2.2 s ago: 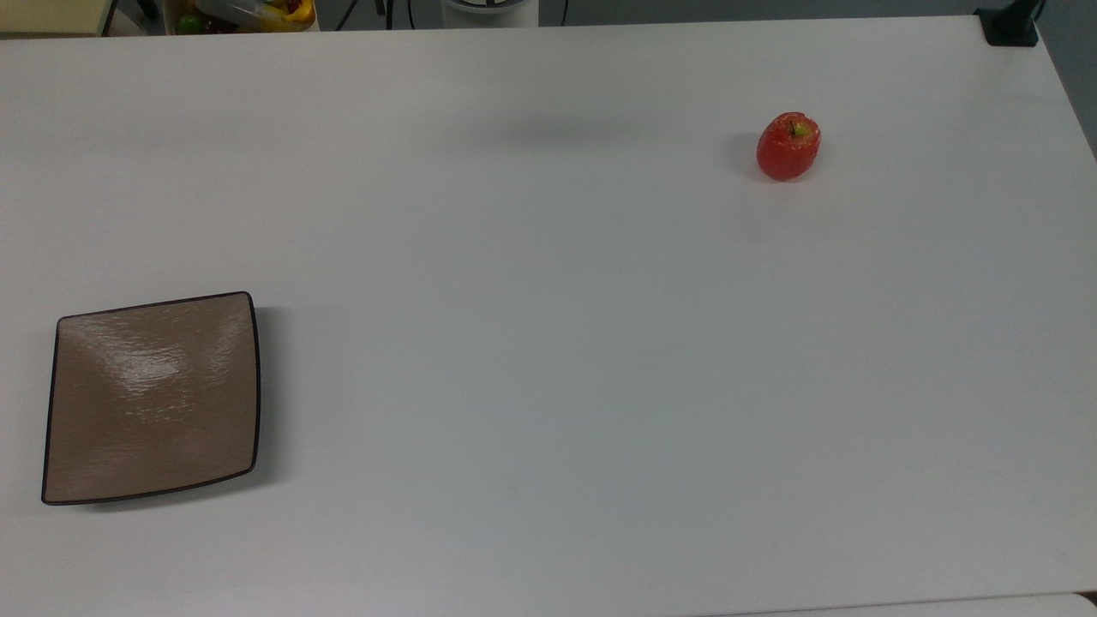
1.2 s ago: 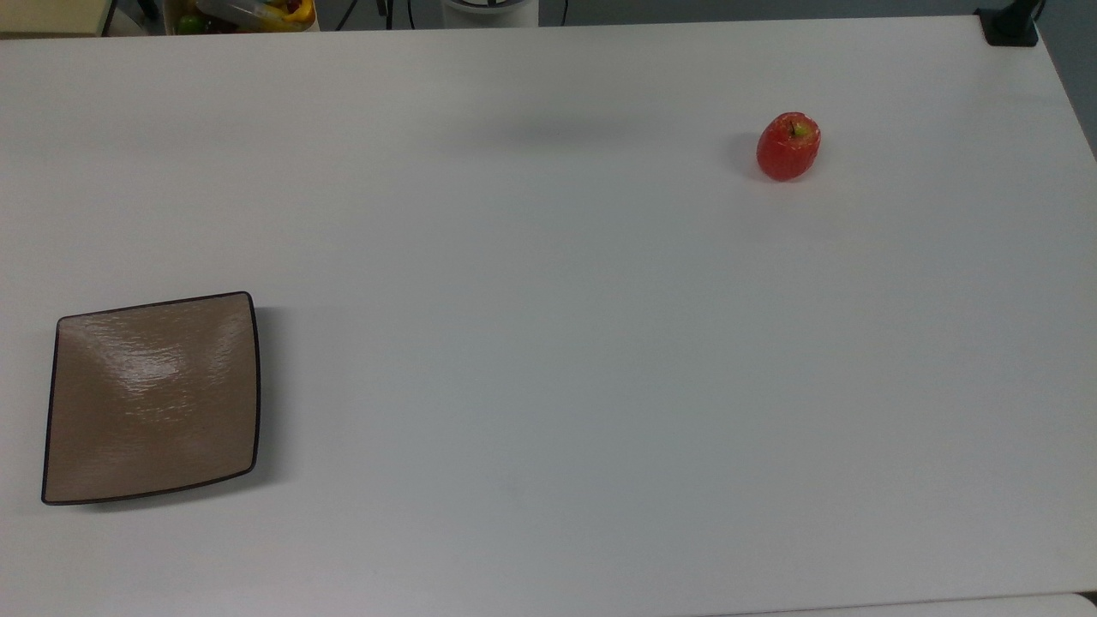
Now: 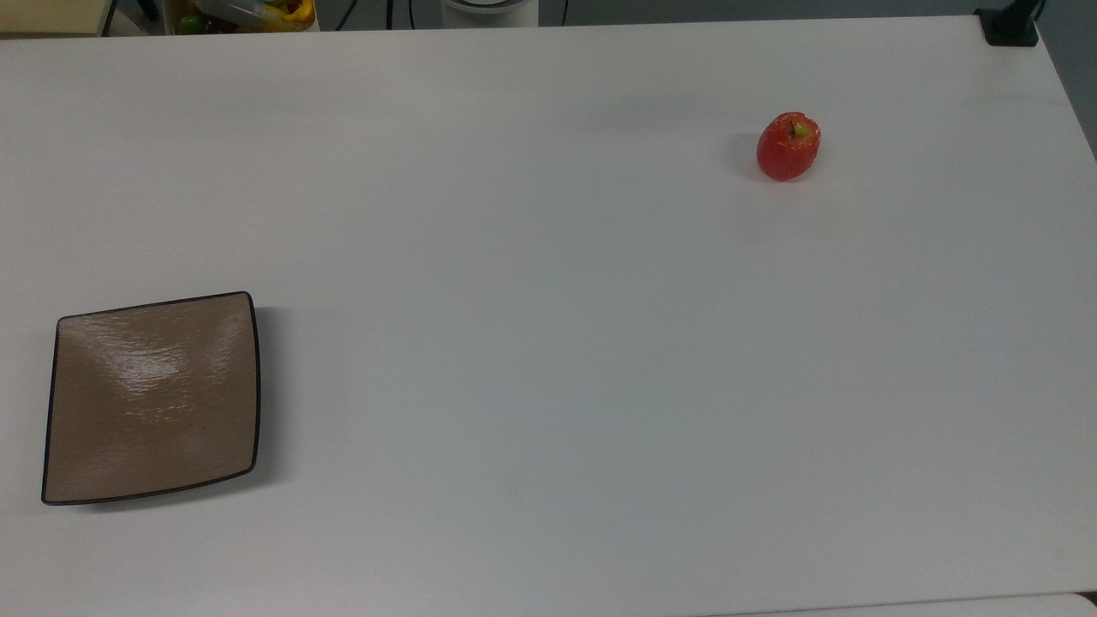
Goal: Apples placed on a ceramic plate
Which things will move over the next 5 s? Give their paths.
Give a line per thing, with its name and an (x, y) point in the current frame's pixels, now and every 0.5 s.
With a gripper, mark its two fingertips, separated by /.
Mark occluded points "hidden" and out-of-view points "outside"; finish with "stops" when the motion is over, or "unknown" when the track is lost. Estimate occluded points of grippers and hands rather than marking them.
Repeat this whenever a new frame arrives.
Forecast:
red apple: (789, 146) (789, 146) (789, 146) (789, 146) (789, 146) (789, 146) (789, 147) (789, 147) (789, 144) (781, 102) (685, 71)
black two-finger gripper: outside outside outside (792, 57)/(849, 15) (780, 114)/(837, 72) (768, 154)/(821, 114) (765, 171)/(815, 131) (763, 176)/(810, 139) (763, 171)/(810, 137) (746, 128)/(804, 95) (647, 98)/(715, 64)

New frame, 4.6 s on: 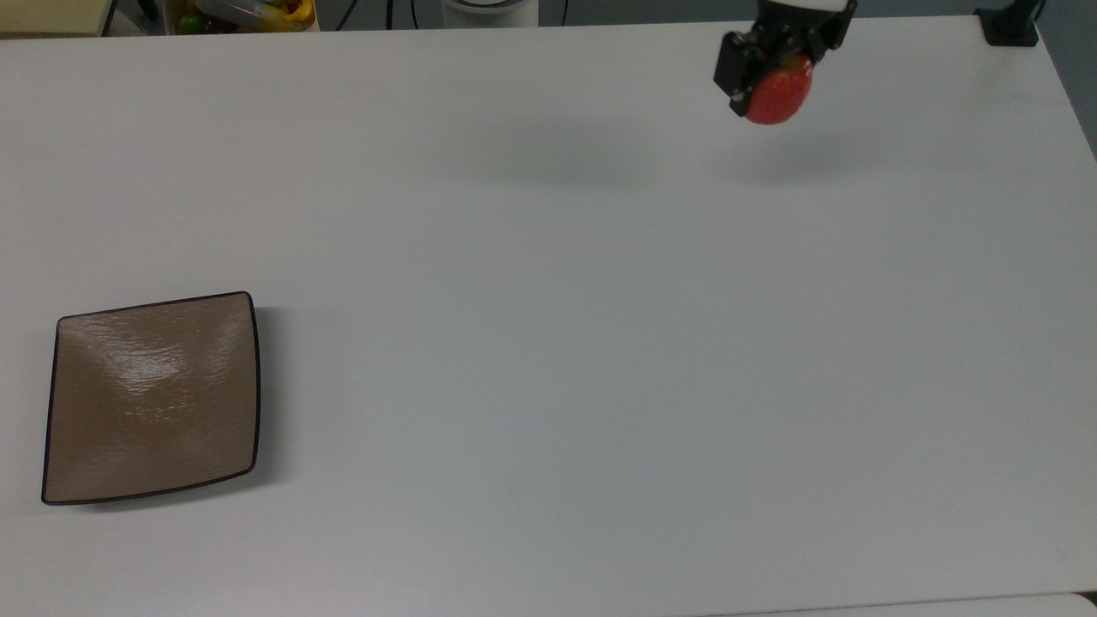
red apple: (778, 87) (650, 64) (493, 104) (320, 204) (201, 299) (152, 360) (155, 378) (159, 387) stops
black two-finger gripper: (740, 113)/(802, 81) (611, 92)/(682, 58) (455, 130)/(531, 103) (278, 224)/(365, 208) (158, 313)/(246, 311) (111, 372)/(195, 376) (116, 390)/(198, 392) (116, 391)/(207, 393) (103, 384)/(207, 388) (109, 294)/(220, 303) (199, 102)/(304, 121)

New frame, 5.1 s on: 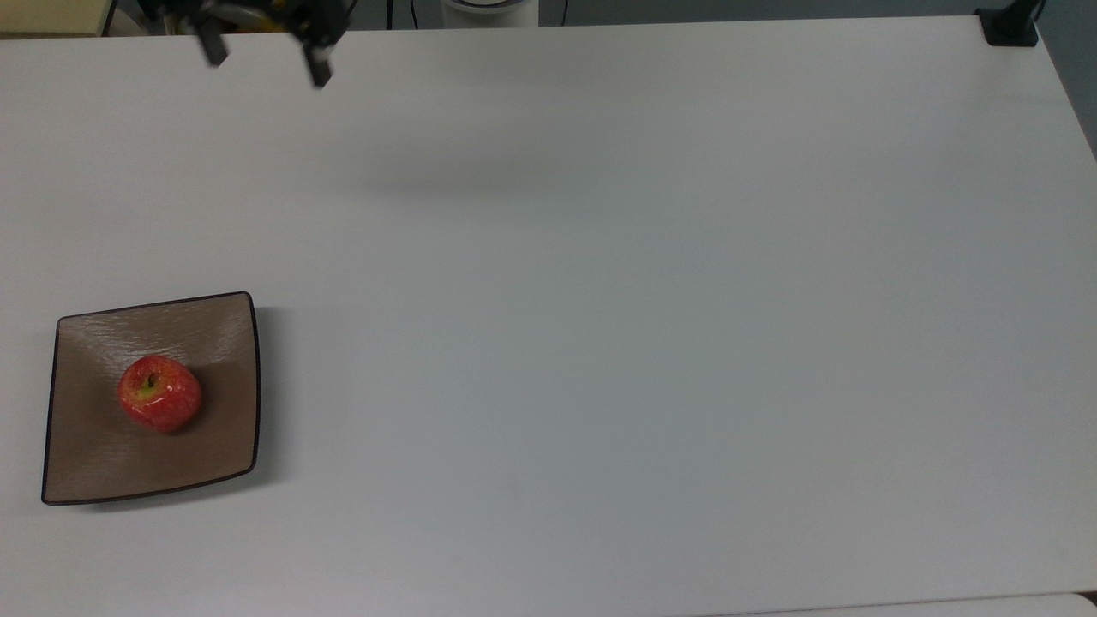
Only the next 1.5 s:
black two-finger gripper: (218, 63)/(322, 84) outside outside (405, 24)/(514, 15)

